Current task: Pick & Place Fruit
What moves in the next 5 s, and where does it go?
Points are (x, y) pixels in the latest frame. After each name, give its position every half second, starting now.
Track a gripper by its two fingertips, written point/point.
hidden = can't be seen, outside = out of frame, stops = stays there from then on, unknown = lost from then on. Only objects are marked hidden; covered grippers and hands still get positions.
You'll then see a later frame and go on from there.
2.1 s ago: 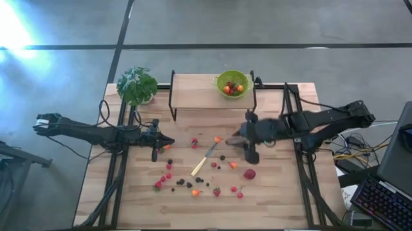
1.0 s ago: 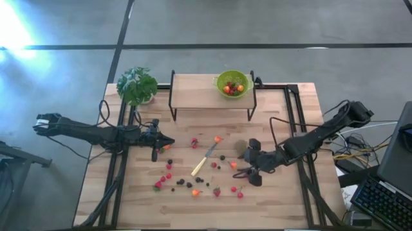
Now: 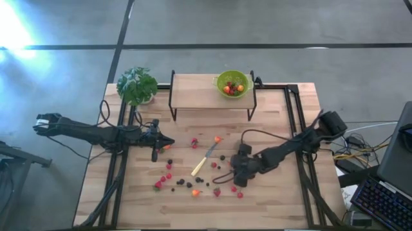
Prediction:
robot's right gripper: (230, 171)/(232, 160) (231, 168)/(233, 161) (232, 167)/(233, 162) (230, 153)/(231, 147) (229, 119)/(231, 114) (236, 92)/(240, 87) (237, 87)/(240, 84) (238, 86)/(242, 82) (238, 88)/(244, 82) (238, 88)/(243, 82) (232, 119)/(235, 112)

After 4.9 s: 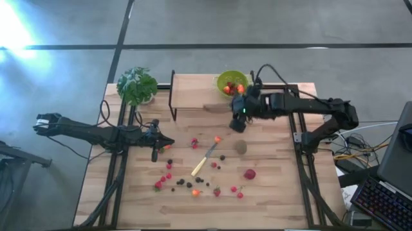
brown kiwi: (241, 147) (241, 147) (241, 147) (241, 147) (241, 147) (241, 146) (241, 144) (241, 145) (232, 149) (230, 125) (234, 104)
robot's right gripper: (232, 111)/(235, 104) (241, 145)/(243, 139) (243, 147)/(248, 142) (237, 146)/(246, 139) (237, 148)/(247, 141) (238, 148)/(247, 142) (239, 147)/(246, 142) (239, 148)/(245, 143) (229, 152)/(234, 145) (227, 128)/(232, 120) (233, 104)/(240, 97)

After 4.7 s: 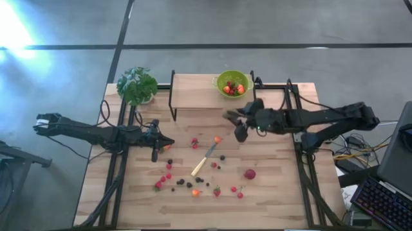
brown kiwi: (230, 115) (237, 96) (243, 81) (243, 81) (243, 80) (241, 80) (238, 81) stops
robot's right gripper: (230, 118)/(235, 110) (235, 97)/(242, 91) (241, 85)/(249, 81) (239, 84)/(247, 80) (240, 85)/(247, 80) (239, 84)/(249, 79) (239, 79)/(248, 73) (237, 103)/(241, 97) (240, 139)/(240, 137) (237, 155)/(237, 155) (237, 184)/(237, 184)

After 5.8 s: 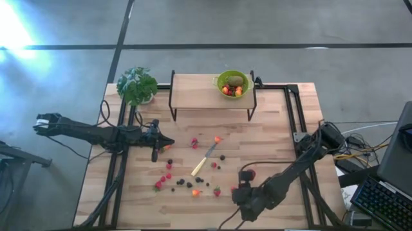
red cherry: (234, 189) hidden hidden hidden hidden (229, 167) (231, 150) (234, 121) (238, 91) (239, 84) (239, 85)
robot's right gripper: (235, 198)/(235, 193) (234, 194)/(234, 184) (233, 193)/(234, 183) (233, 190)/(233, 183) (232, 187)/(232, 183) (229, 181)/(229, 177) (227, 148)/(227, 143) (230, 108)/(232, 104) (237, 89)/(239, 86) (238, 87)/(241, 84) (238, 87)/(242, 84)

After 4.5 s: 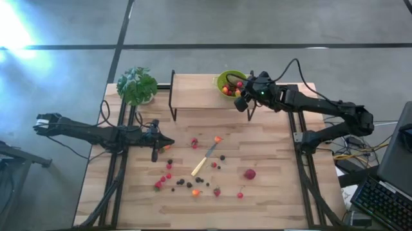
robot's right gripper: (238, 87)/(241, 84) (238, 87)/(242, 84) (237, 88)/(241, 83) (231, 108)/(234, 102) (235, 146)/(235, 141) (247, 182)/(246, 176) (246, 202)/(245, 194) (242, 210)/(241, 201) (241, 203)/(242, 195) (240, 200)/(241, 190) (240, 197)/(241, 190)

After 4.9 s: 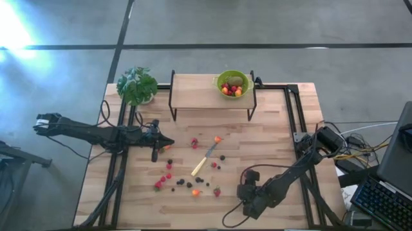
red cherry: hidden hidden hidden hidden (226, 169) (225, 166) hidden hidden hidden hidden (223, 157)
robot's right gripper: (240, 197)/(241, 189) (239, 195)/(240, 191) (235, 188)/(235, 185) (234, 173)/(234, 171) (231, 172)/(231, 170) (225, 173)/(226, 166) (223, 171)/(225, 163) (223, 168)/(225, 163) (224, 169)/(225, 164) (225, 166)/(226, 162) (224, 150)/(225, 145)

